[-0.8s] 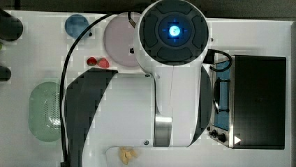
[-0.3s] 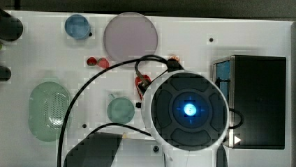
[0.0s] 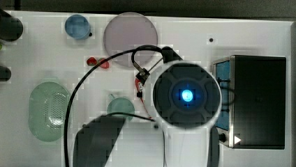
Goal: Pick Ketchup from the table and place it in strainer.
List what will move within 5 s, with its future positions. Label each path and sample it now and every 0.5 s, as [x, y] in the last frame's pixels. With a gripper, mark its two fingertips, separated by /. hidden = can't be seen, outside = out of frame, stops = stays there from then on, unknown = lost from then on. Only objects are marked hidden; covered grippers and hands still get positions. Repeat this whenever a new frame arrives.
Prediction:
red ketchup bottle: [144, 91] [144, 91] [144, 91] [144, 91] [144, 91] [144, 91] hidden [105, 105] [55, 113] [43, 116] [53, 115]
gripper: [169, 106]/[147, 84] [162, 96]/[139, 89] [160, 91]/[139, 91] [156, 88]/[137, 90] [152, 93]/[138, 95] [153, 94]/[139, 96] [150, 95]/[133, 97] [108, 88]/[89, 90] [59, 105]/[41, 106] [44, 114]/[27, 114] [56, 115]/[35, 111]

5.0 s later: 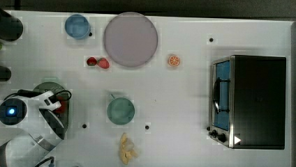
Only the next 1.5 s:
gripper: [56, 116]/[34, 112] [63, 108]/[40, 103] [68, 95]/[42, 82] [129, 94]/[107, 71]

